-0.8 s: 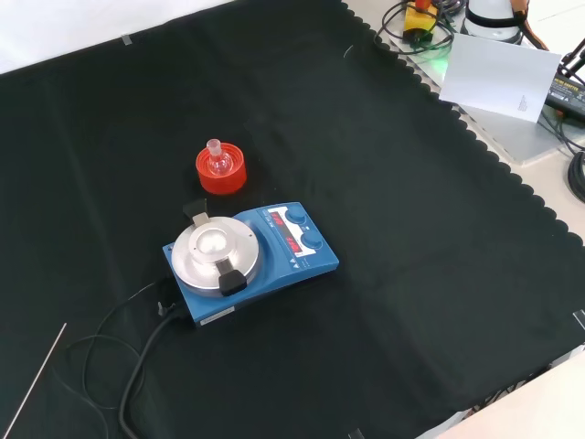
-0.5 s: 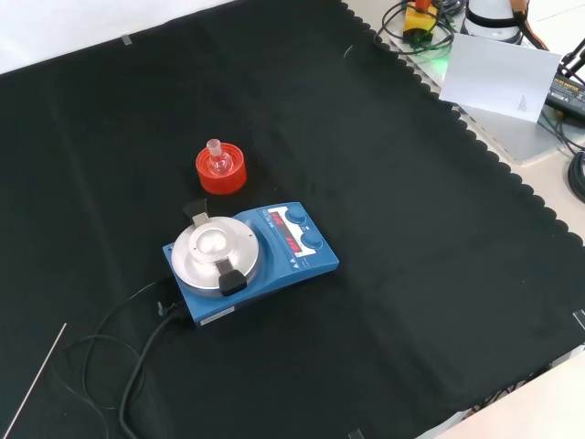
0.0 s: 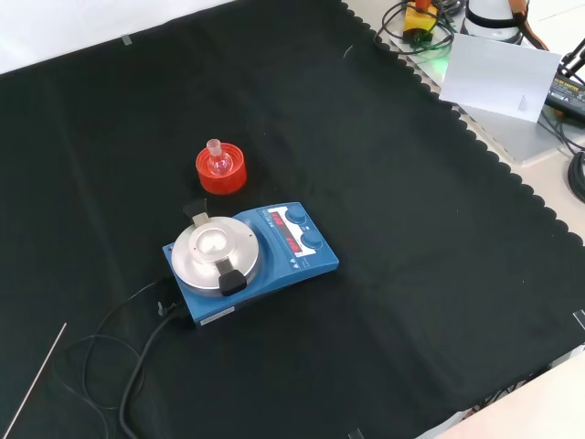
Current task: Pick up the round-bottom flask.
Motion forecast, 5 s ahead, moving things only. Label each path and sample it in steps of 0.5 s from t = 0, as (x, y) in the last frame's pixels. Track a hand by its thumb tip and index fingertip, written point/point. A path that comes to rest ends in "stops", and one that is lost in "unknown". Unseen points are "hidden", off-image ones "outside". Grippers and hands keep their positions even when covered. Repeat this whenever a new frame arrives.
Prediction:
white robot hand: outside outside outside (239, 36)/(193, 26) (226, 39)/(177, 25) (216, 48)/(166, 31) (217, 77)/(171, 64) (219, 105)/(176, 98) (220, 127)/(181, 122) (223, 137)/(186, 133) (225, 145)/(189, 142)

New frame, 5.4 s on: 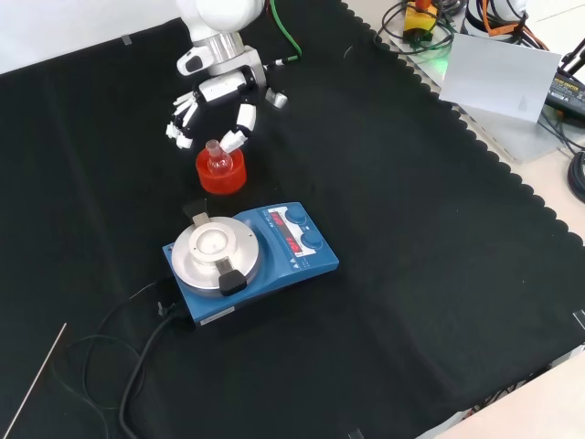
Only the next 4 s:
glass round-bottom flask: (218, 159) (218, 159) (218, 159) (218, 159) (216, 158) (215, 157) (214, 154) (217, 143) (223, 124)
white robot hand: (224, 149)/(187, 145) (225, 152)/(188, 149) (226, 155)/(195, 153) (225, 154)/(197, 151) (225, 153)/(199, 149) (224, 152)/(202, 147) (224, 150)/(204, 144) (227, 139)/(208, 132) (233, 120)/(213, 114)

